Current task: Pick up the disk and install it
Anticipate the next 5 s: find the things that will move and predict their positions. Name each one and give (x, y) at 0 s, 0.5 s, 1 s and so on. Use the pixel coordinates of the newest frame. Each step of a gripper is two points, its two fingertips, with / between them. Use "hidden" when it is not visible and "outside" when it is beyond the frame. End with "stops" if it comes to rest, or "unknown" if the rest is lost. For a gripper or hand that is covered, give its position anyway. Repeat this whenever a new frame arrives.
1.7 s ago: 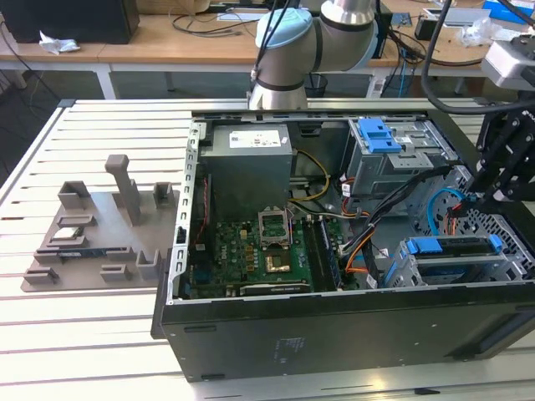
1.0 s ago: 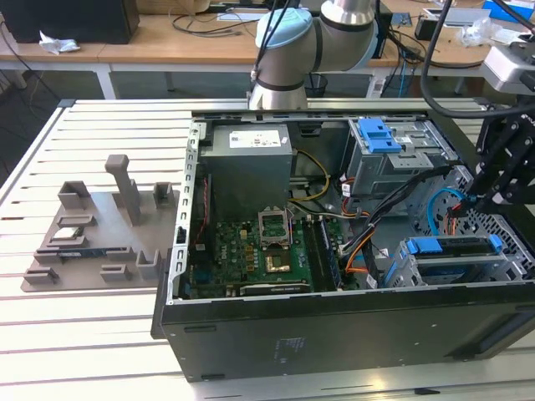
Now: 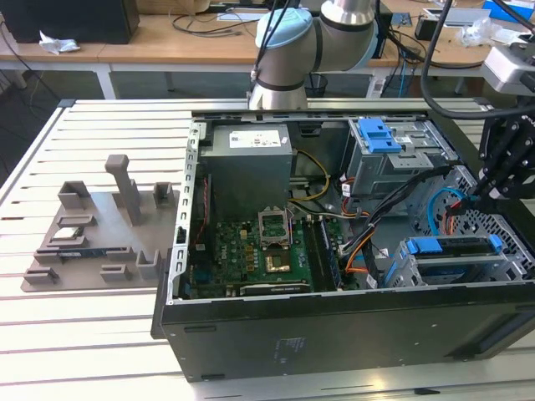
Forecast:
multicolored SATA power cable: (452, 219) (452, 219) (451, 219) (449, 218) (445, 219) (442, 219) (441, 220) (440, 221) (438, 222) (442, 222) (449, 224)
blue SATA data cable: (443, 209) (443, 209) (443, 209) (442, 209) (439, 209) (436, 210) (435, 211) (433, 212) (432, 213) (435, 212) (439, 210)
black robot gripper: (460, 205)/(462, 210) (460, 205)/(462, 210) (459, 205)/(461, 210) (456, 206)/(459, 211) (448, 206)/(450, 211) (442, 207)/(444, 212) (441, 210)/(443, 215) (440, 212)/(442, 217) (438, 215)/(441, 220) (447, 215)/(450, 221) (459, 223)/(463, 228)

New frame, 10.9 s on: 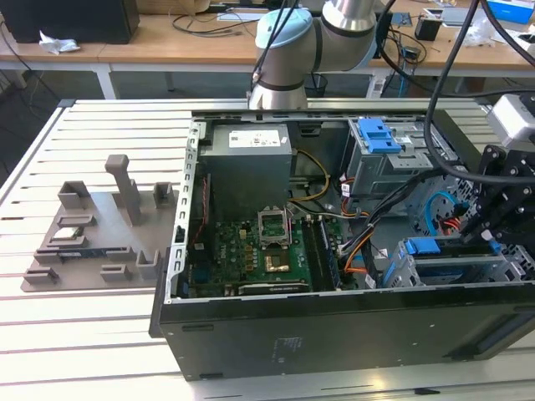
black robot gripper: (458, 239)/(461, 244) (469, 222)/(472, 227) (479, 204)/(483, 211) (490, 187)/(494, 194) (492, 184)/(497, 190) (492, 184)/(497, 190) (486, 183)/(493, 197) (481, 182)/(489, 203) (475, 182)/(485, 209) (467, 187)/(481, 216) (459, 194)/(473, 222)

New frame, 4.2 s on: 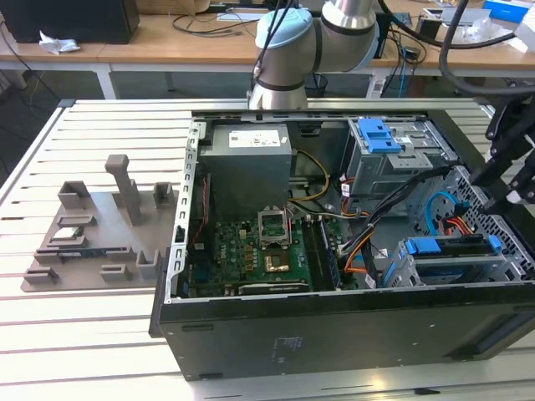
black robot gripper: (472, 181)/(483, 211) (464, 190)/(479, 218) (456, 196)/(469, 224) (453, 206)/(461, 221) (453, 213)/(456, 218) (453, 215)/(456, 220) (451, 223)/(454, 228) (449, 230)/(453, 235) (449, 233)/(452, 238) stops

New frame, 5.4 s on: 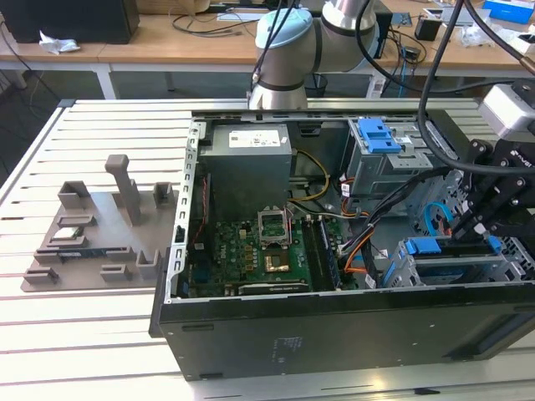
black robot gripper: (451, 236)/(454, 241) (451, 235)/(454, 240) (451, 235)/(454, 240) (451, 234)/(455, 239) (451, 234)/(455, 239) (451, 236)/(454, 241) (451, 236)/(454, 241) (451, 233)/(455, 239) (452, 230)/(457, 236) (453, 226)/(459, 234) (454, 222)/(461, 231)

